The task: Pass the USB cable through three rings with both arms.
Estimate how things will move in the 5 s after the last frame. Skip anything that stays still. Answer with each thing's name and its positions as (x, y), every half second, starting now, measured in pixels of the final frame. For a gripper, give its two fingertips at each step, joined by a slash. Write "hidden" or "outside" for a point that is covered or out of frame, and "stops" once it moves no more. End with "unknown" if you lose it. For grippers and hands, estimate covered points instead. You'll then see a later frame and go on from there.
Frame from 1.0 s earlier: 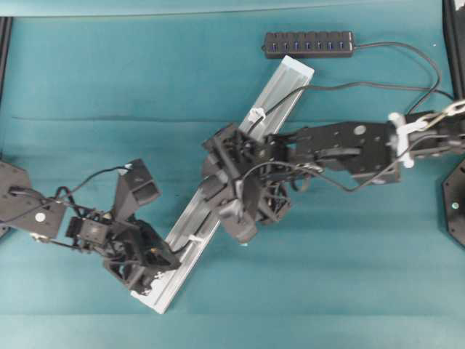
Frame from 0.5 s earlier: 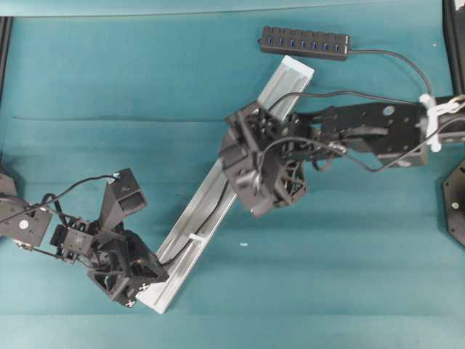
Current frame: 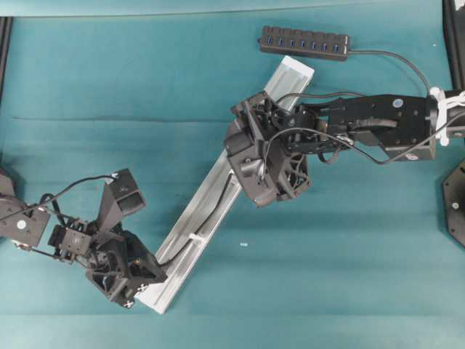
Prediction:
robot's left gripper: (165, 274)/(167, 278) (164, 264)/(174, 290) (173, 255)/(177, 294) (153, 190)/(147, 240) (96, 148)/(85, 199) (70, 117)/(64, 172) (45, 86)/(43, 143) (38, 83)/(36, 141) (33, 86)/(31, 141) stops
robot's right gripper: (243, 179)/(223, 139) (243, 180)/(223, 139) (237, 186)/(220, 144) (233, 169)/(228, 118) (269, 146)/(269, 90) (305, 135)/(312, 82) (364, 130)/(371, 77) (388, 135)/(394, 82) (398, 135)/(403, 82) (401, 131)/(407, 79) (404, 122)/(412, 71)

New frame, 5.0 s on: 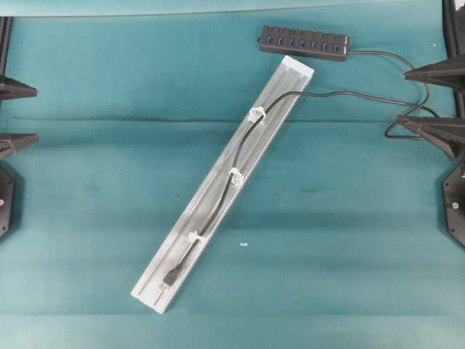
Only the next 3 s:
robot's left gripper: (33, 86)/(31, 141) (33, 86)/(31, 141) (34, 86)/(32, 141) (40, 92)/(39, 146) (61, 98)/(60, 150) (59, 96)/(57, 149) (56, 96)/(54, 148)
robot's right gripper: (404, 122)/(412, 71) (403, 122)/(411, 70) (404, 121)/(412, 70) (404, 123)/(411, 72) (404, 132)/(411, 83) (412, 131)/(419, 81) (416, 129)/(420, 83)

